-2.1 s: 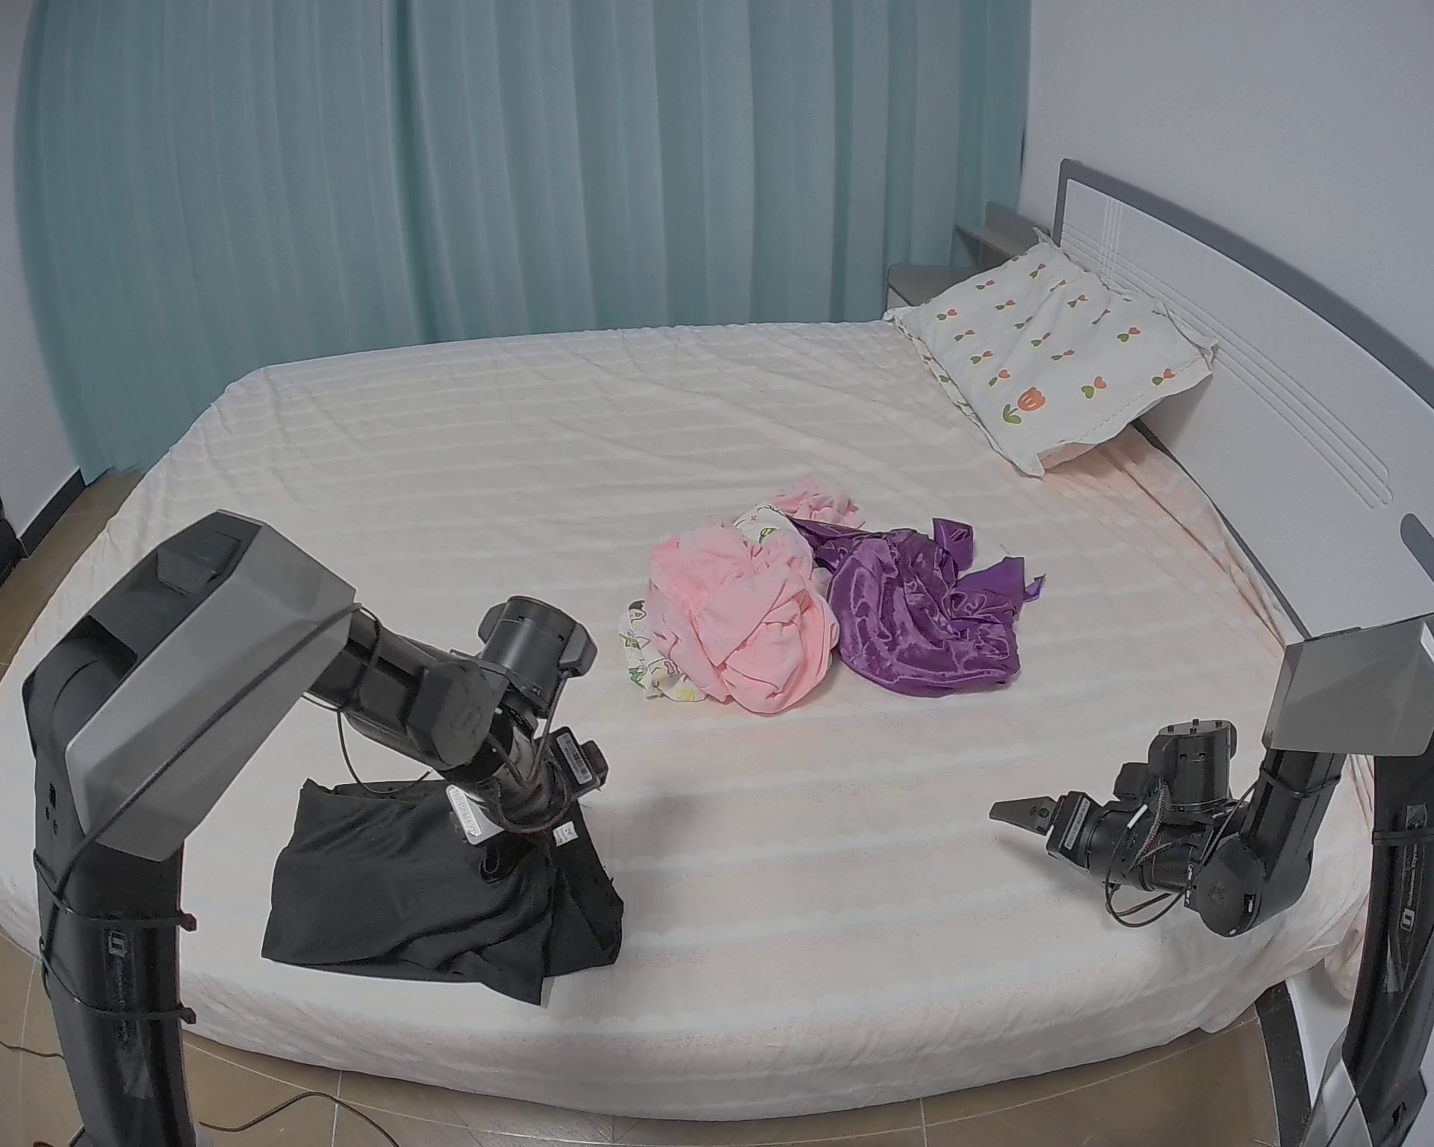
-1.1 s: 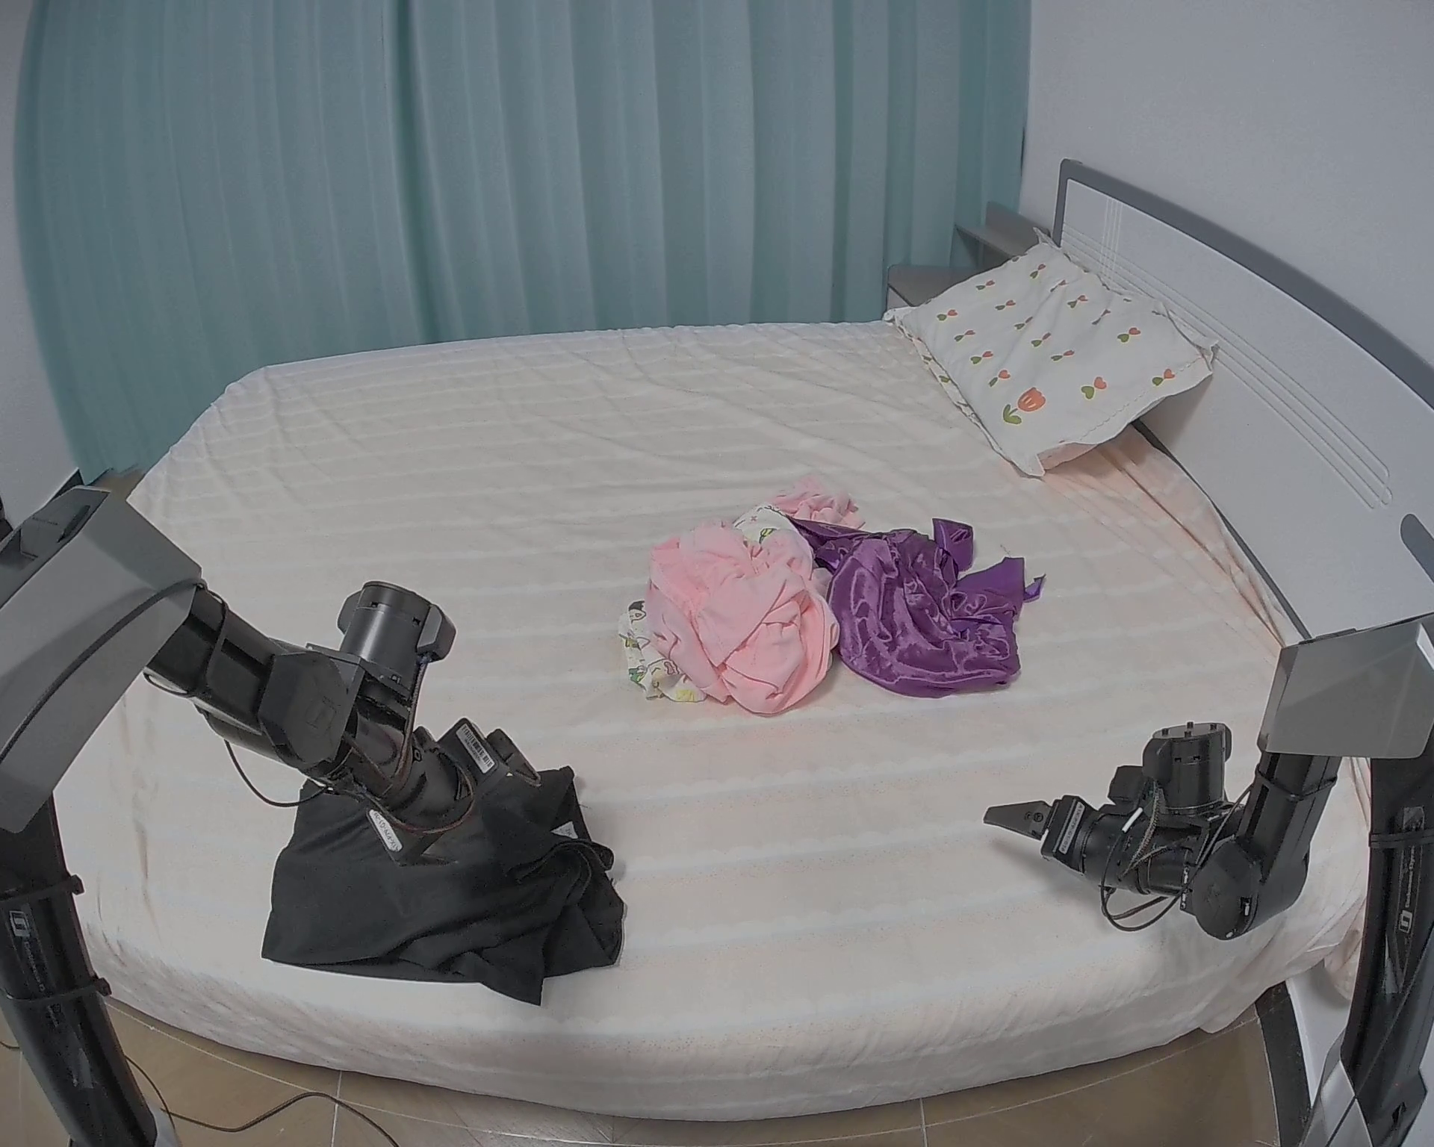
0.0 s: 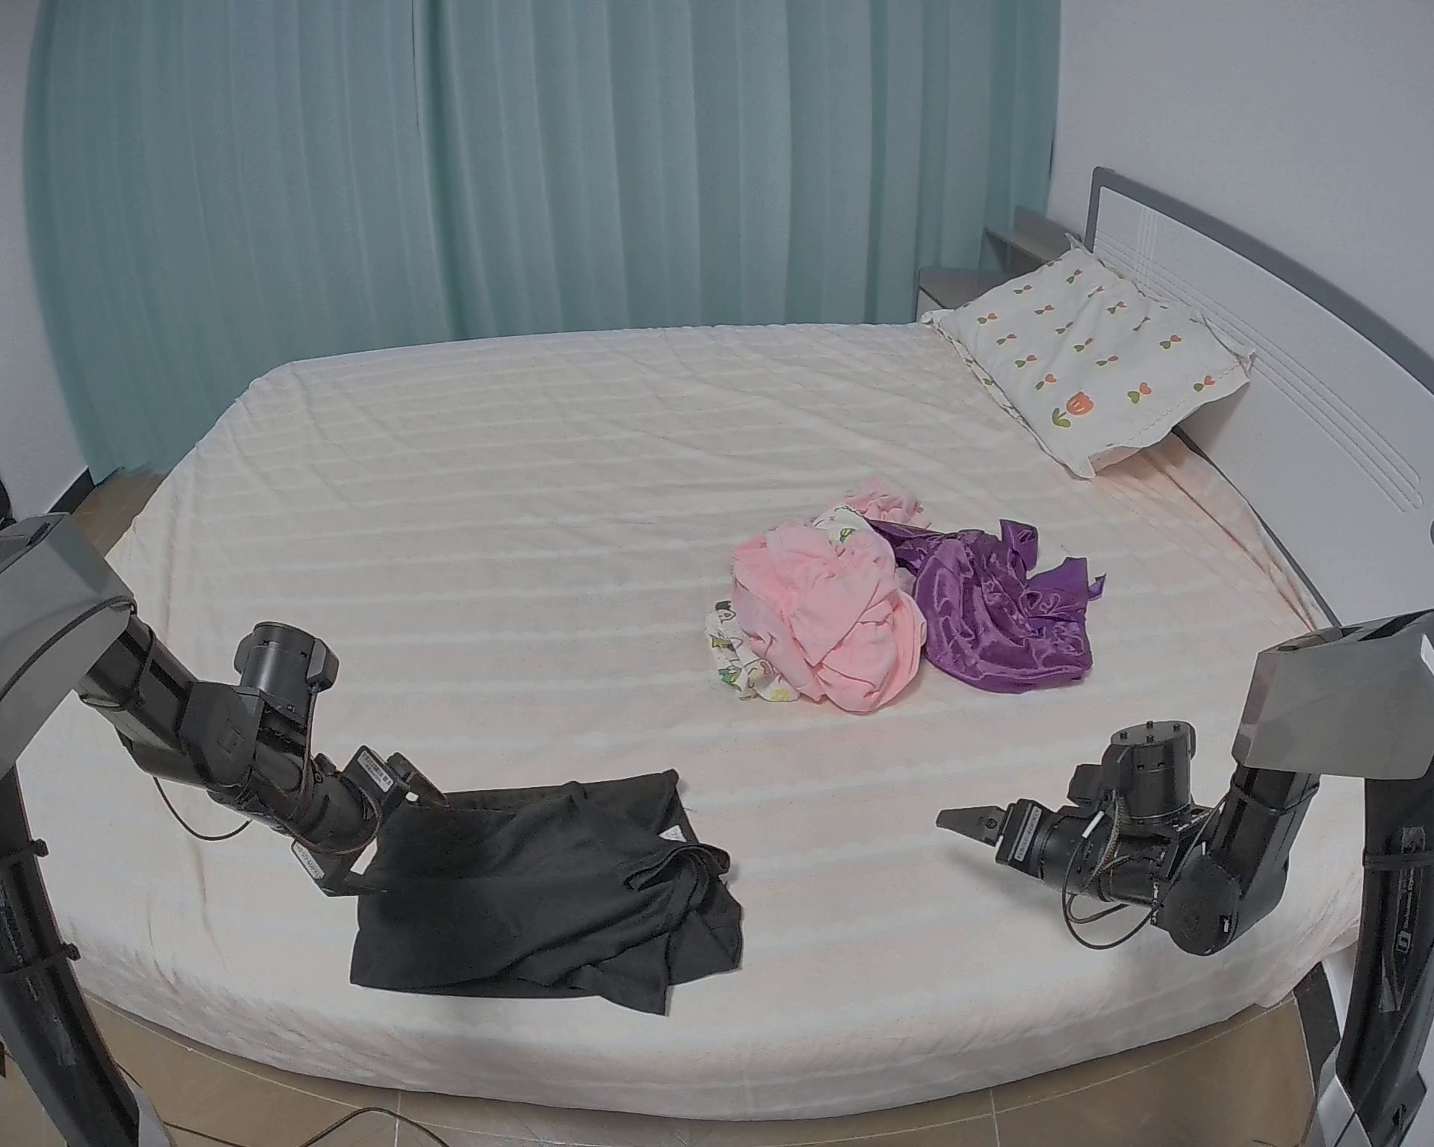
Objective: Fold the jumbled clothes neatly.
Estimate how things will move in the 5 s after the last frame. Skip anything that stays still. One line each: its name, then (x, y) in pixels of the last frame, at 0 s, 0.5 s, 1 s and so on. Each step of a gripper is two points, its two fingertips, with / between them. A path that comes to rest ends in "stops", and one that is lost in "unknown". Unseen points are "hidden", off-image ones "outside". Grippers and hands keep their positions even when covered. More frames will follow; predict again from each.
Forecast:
black garment: (544, 894) (652, 898) (721, 907) (724, 912) stops
robot's right gripper: (944, 815)/(1009, 848) (823, 808)/(900, 840) (776, 835)/(859, 863) (816, 828)/(827, 833) (866, 782)/(871, 785) (853, 763)/(924, 802) (806, 899)/(886, 910) (794, 937)/(880, 936) (798, 955)/(867, 947) (841, 940)/(846, 939) (899, 932)/(903, 933)

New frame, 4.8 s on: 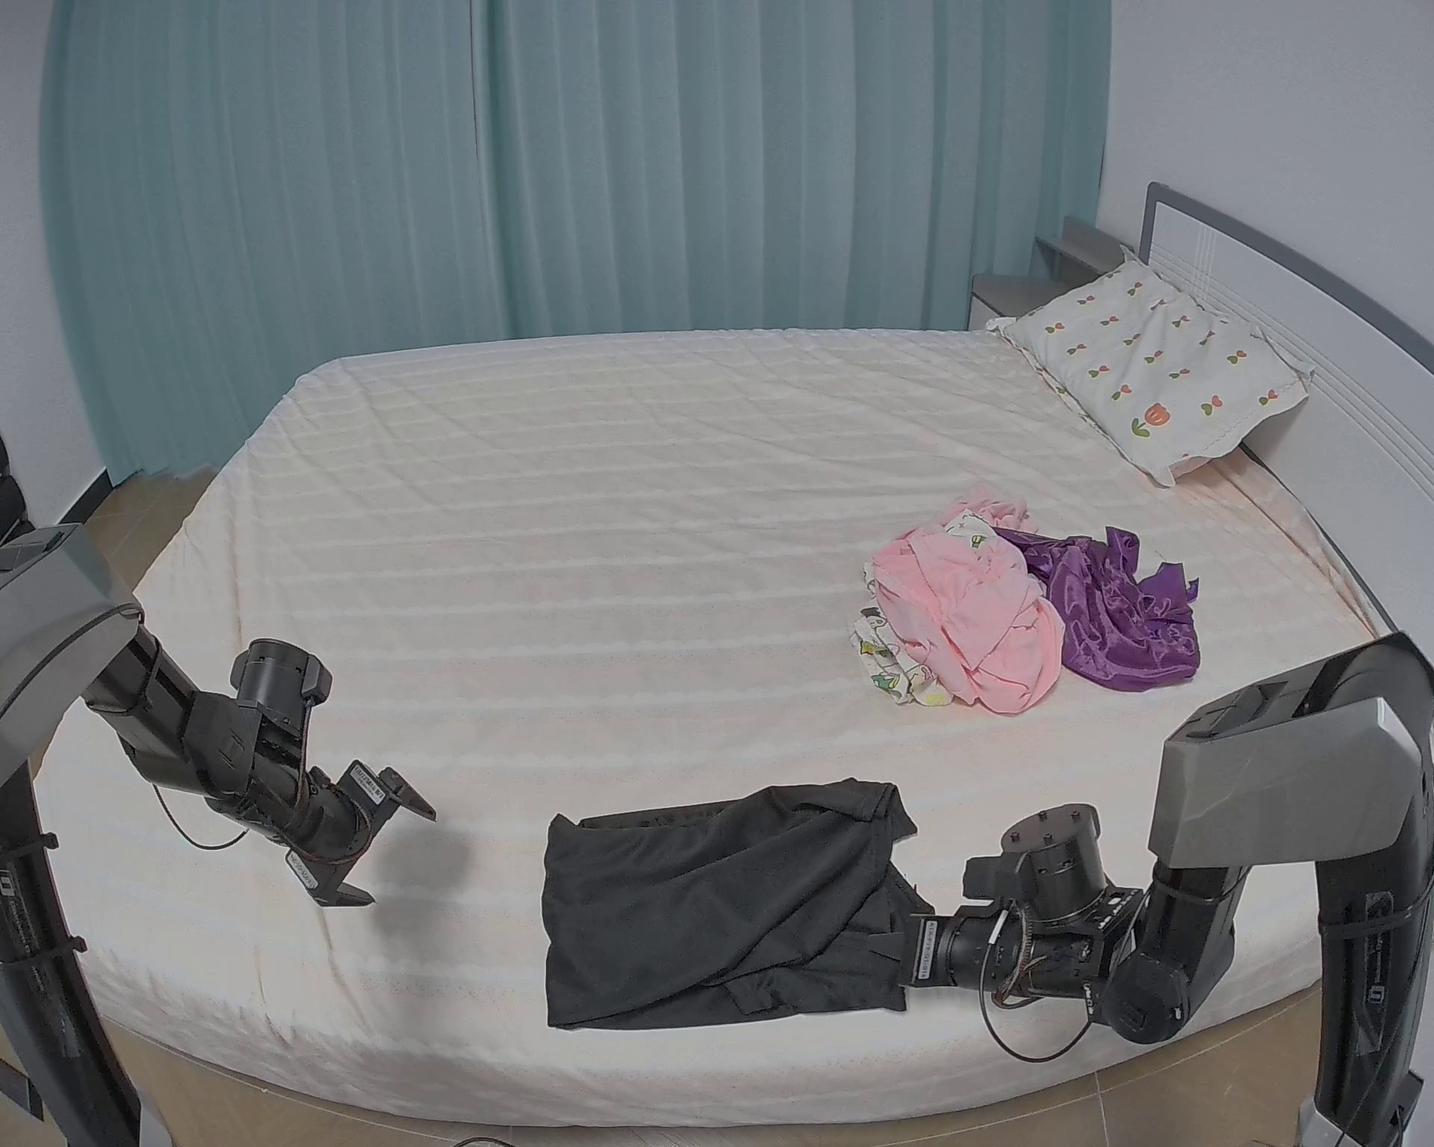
robot's right gripper: (873, 937)/(877, 937) (922, 932)/(926, 932) (873, 887)/(944, 895) (786, 923)/(866, 922) (769, 947)/(835, 943) (851, 943)/(855, 943) (909, 964)/(914, 963) (886, 933)/(967, 923) (854, 805)/(925, 830) (865, 791)/(892, 803) (889, 756)/(892, 758)

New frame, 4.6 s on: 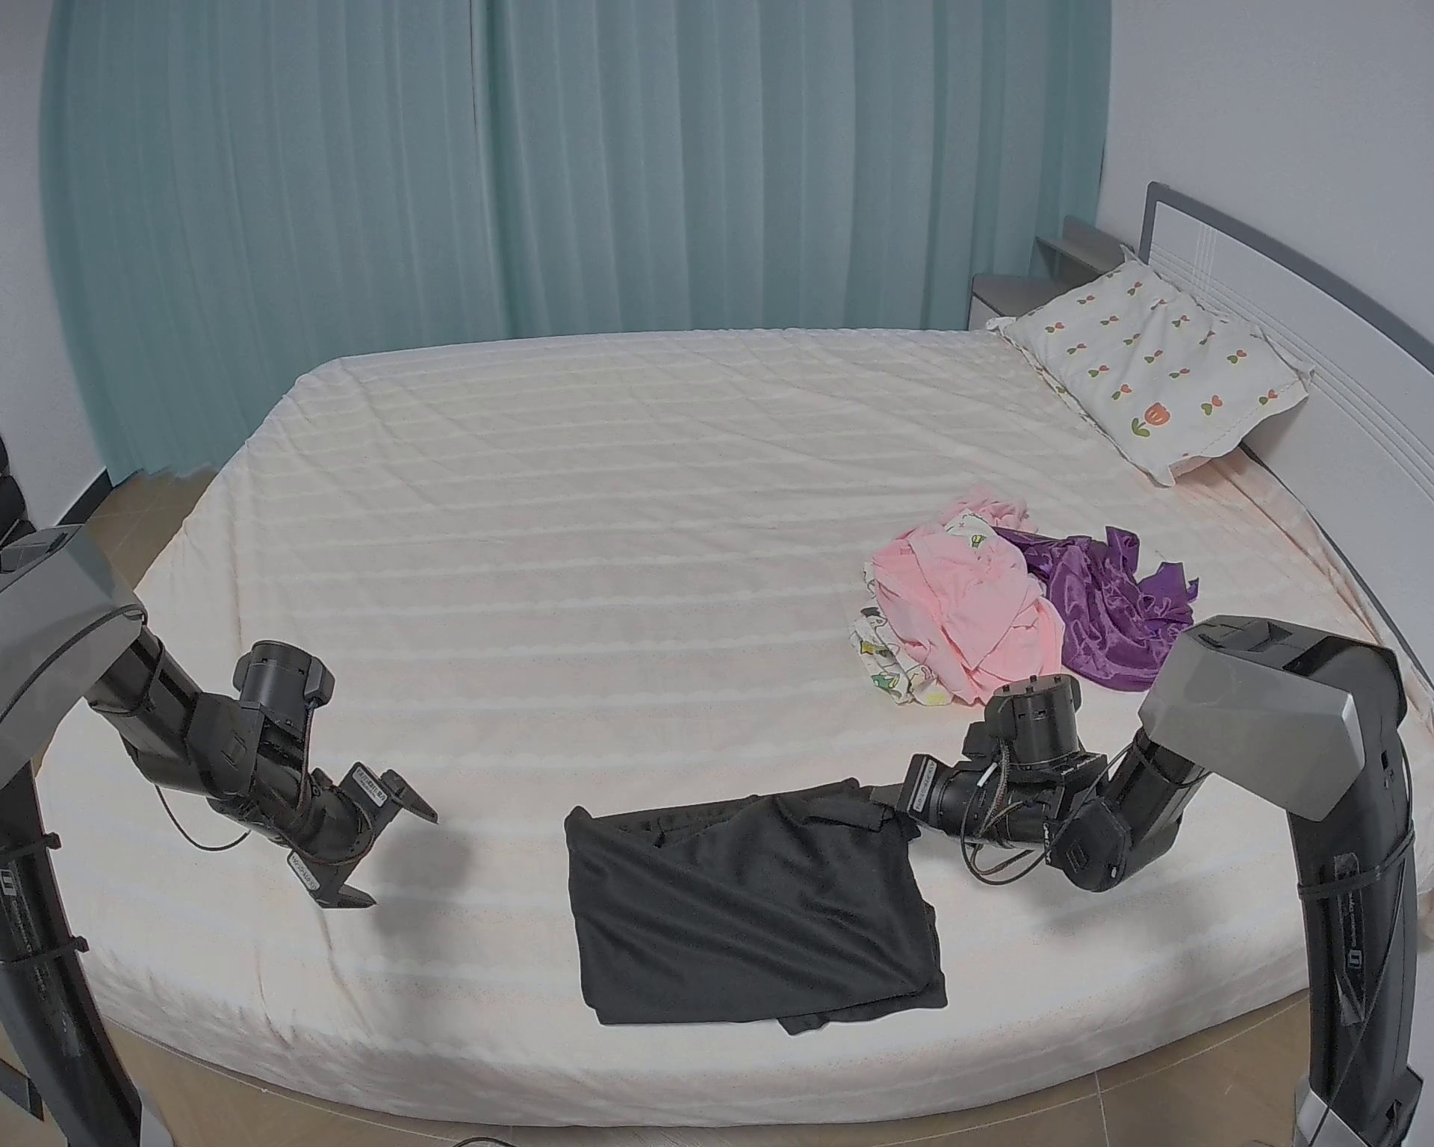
black garment: (753, 907) (755, 905) (756, 902) (757, 901) (759, 901) (767, 905) (771, 907) (771, 907) (764, 907) (692, 914) (688, 925)
robot's left gripper: (372, 898)/(431, 819) (372, 897)/(431, 818) (372, 898)/(431, 819) (372, 898)/(432, 820) (372, 899)/(432, 820) (372, 898)/(432, 820) (372, 898)/(432, 819) (404, 908)/(474, 833) (465, 926)/(545, 853) (481, 899)/(564, 830) (480, 892)/(567, 844)
robot's right gripper: (876, 791)/(884, 795) (889, 752)/(892, 755) (873, 745)/(931, 789) (864, 873)/(928, 887) (917, 905)/(921, 905) (942, 930)/(946, 929) (920, 937)/(993, 928) (897, 823)/(967, 847) (891, 831)/(960, 855) (880, 807)/(947, 842) (866, 814)/(933, 849)

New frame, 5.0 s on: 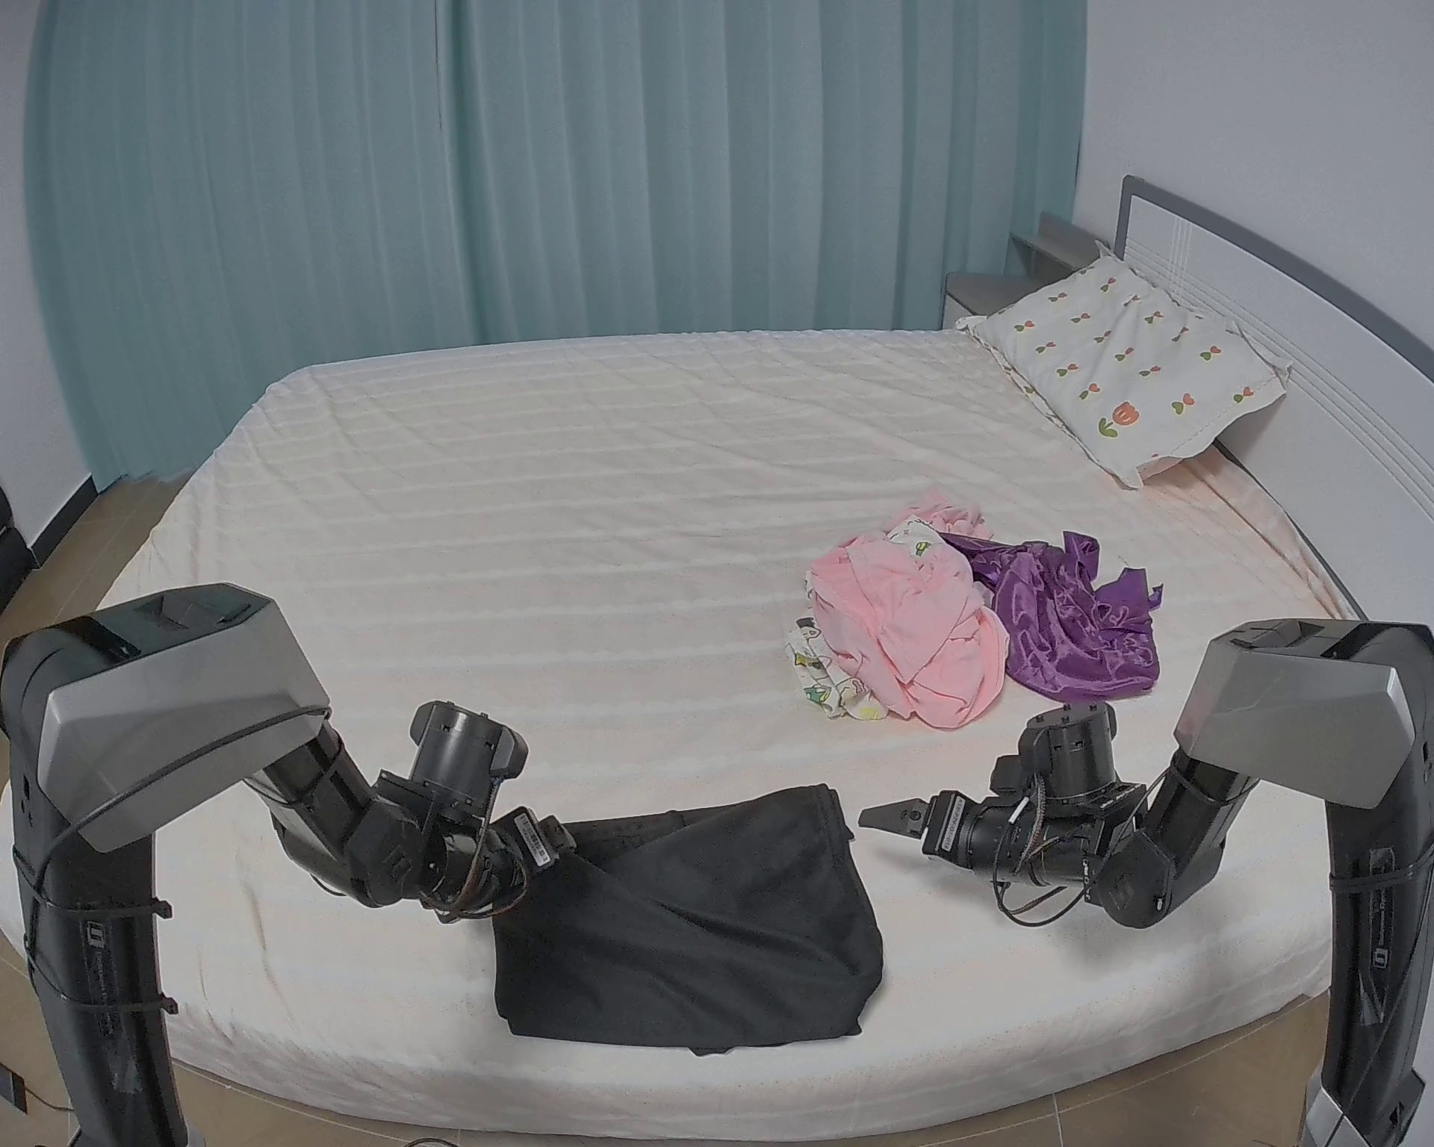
robot's left gripper: (480, 892)/(567, 844) (494, 875)/(502, 870) (494, 892)/(502, 887) (494, 893)/(502, 888) (494, 892)/(502, 887) (462, 913)/(535, 867) (465, 907)/(544, 849) (458, 895)/(536, 833) (459, 892)/(536, 829) (467, 910)/(548, 851) (475, 880)/(554, 819)
robot's right gripper: (866, 814)/(933, 849) (848, 793)/(914, 827) (789, 787)/(860, 815) (795, 803)/(821, 811) (835, 772)/(839, 774) (807, 755)/(875, 781) (798, 876)/(874, 892) (778, 934)/(860, 928) (836, 961)/(842, 959) (864, 975)/(873, 973) (820, 909)/(903, 906)

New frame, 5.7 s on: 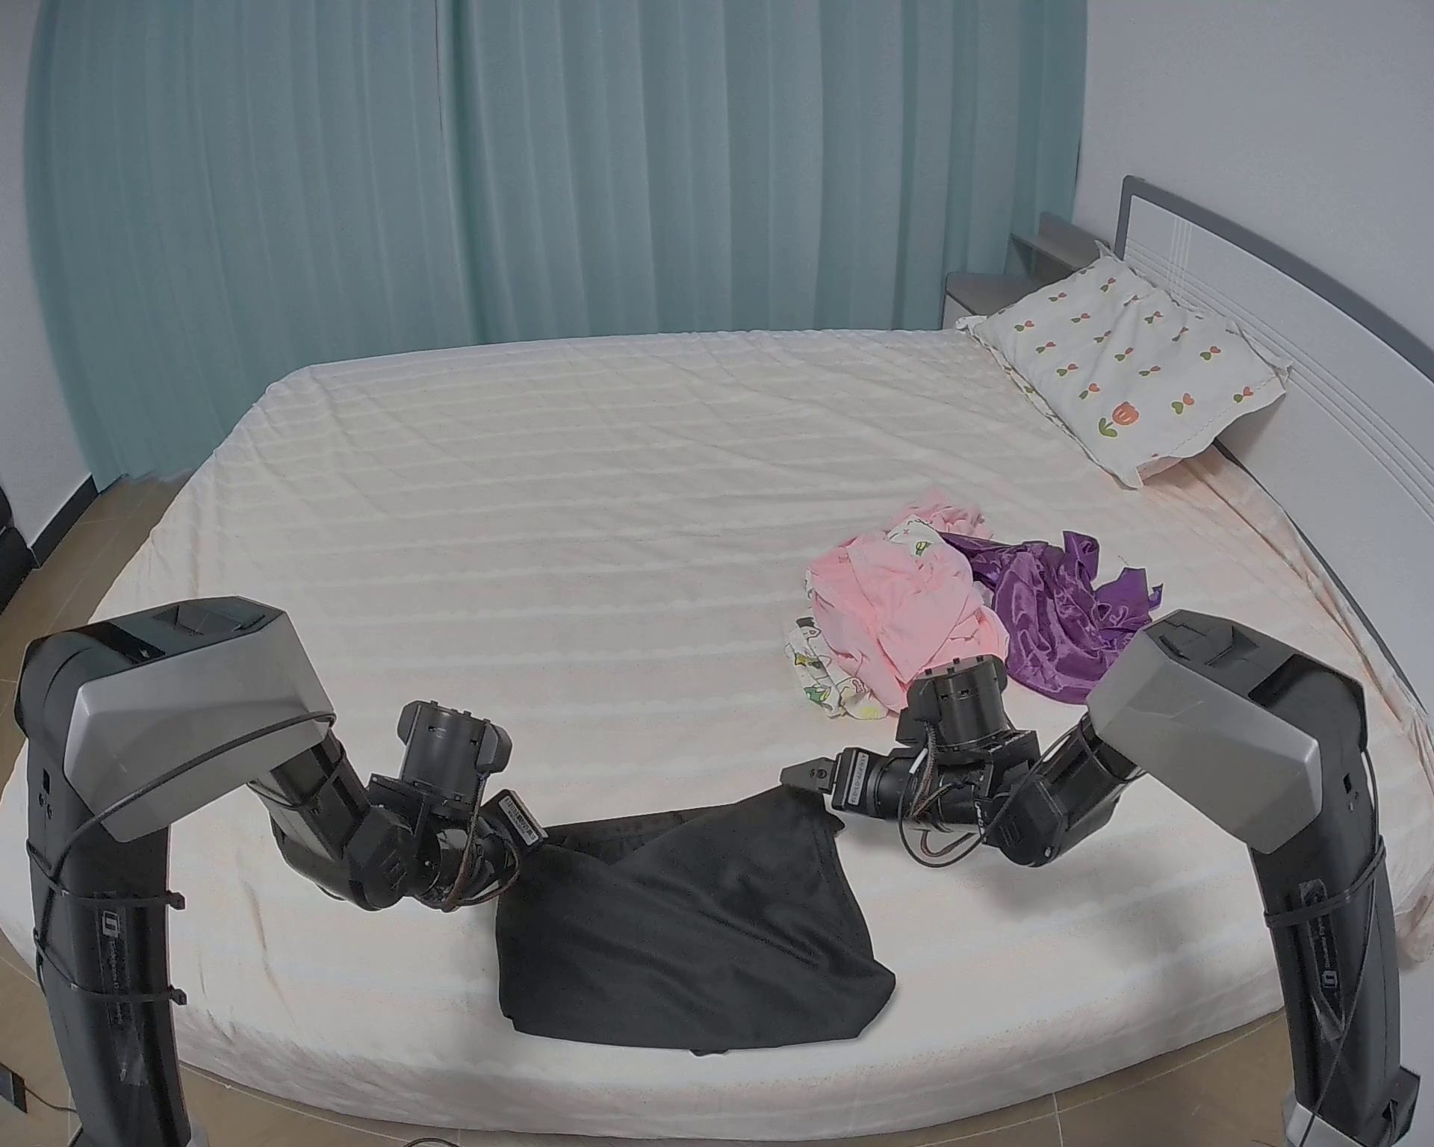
black garment: (690, 927) (690, 924) (697, 912) (697, 914) (697, 914) (697, 914) (697, 914) (696, 914) (691, 913) (673, 921) (655, 928)
robot's left gripper: (493, 865)/(535, 834) (503, 855)/(509, 850) (502, 859)/(508, 854) (468, 882)/(541, 827) (483, 898)/(569, 853) (496, 929)/(595, 927) (476, 918)/(574, 914) (514, 918)/(609, 918) (548, 916)/(558, 915) (518, 911)/(528, 910) (500, 913)/(510, 911)
robot's right gripper: (789, 771)/(865, 795) (804, 783)/(810, 784) (825, 742)/(829, 744) (801, 727)/(874, 760) (860, 798)/(934, 831) (883, 831)/(957, 864) (883, 838)/(957, 871) (871, 842)/(946, 874) stops

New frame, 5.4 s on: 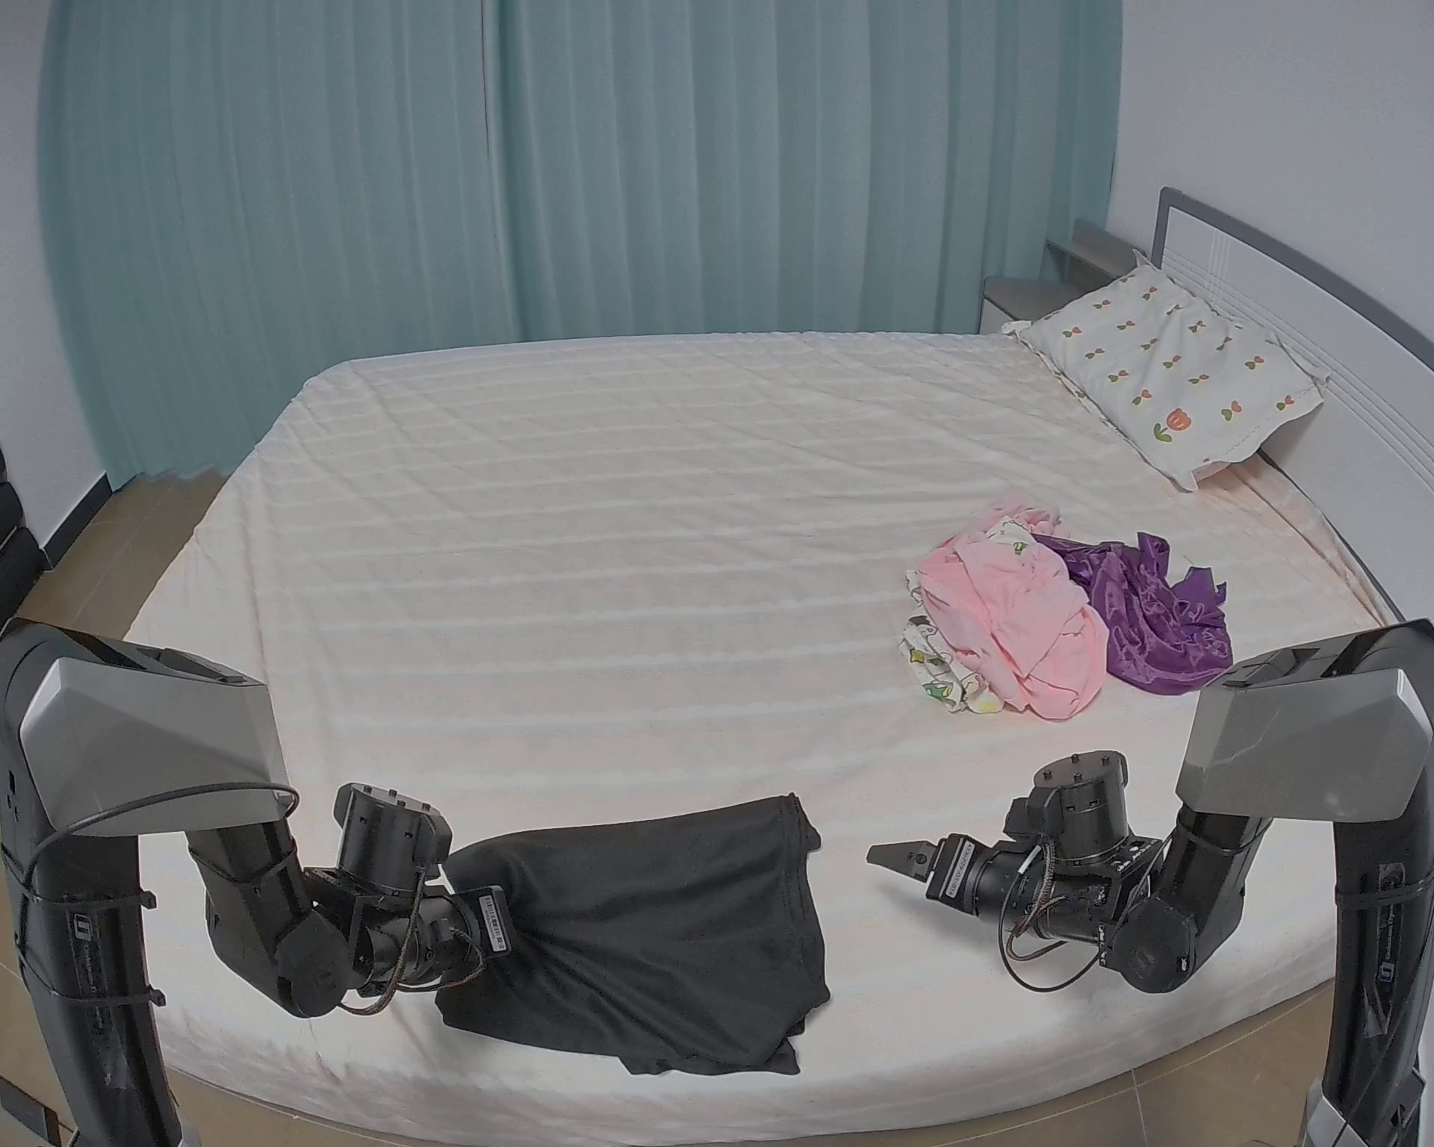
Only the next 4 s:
robot's left gripper: (490, 919)/(500, 917) (484, 926)/(494, 924) (437, 939)/(531, 921) (417, 895)/(501, 864) (445, 889)/(512, 863) (462, 855)/(469, 852) (431, 877)/(501, 836) (374, 805)/(451, 755) (233, 740)/(307, 682)
robot's right gripper: (875, 850)/(947, 885) (874, 850)/(946, 885) (864, 853)/(937, 887) (788, 839)/(866, 868) (784, 848)/(817, 860) (805, 831)/(809, 833) (775, 810)/(846, 845) (869, 732)/(946, 778) (1071, 668)/(1151, 704)

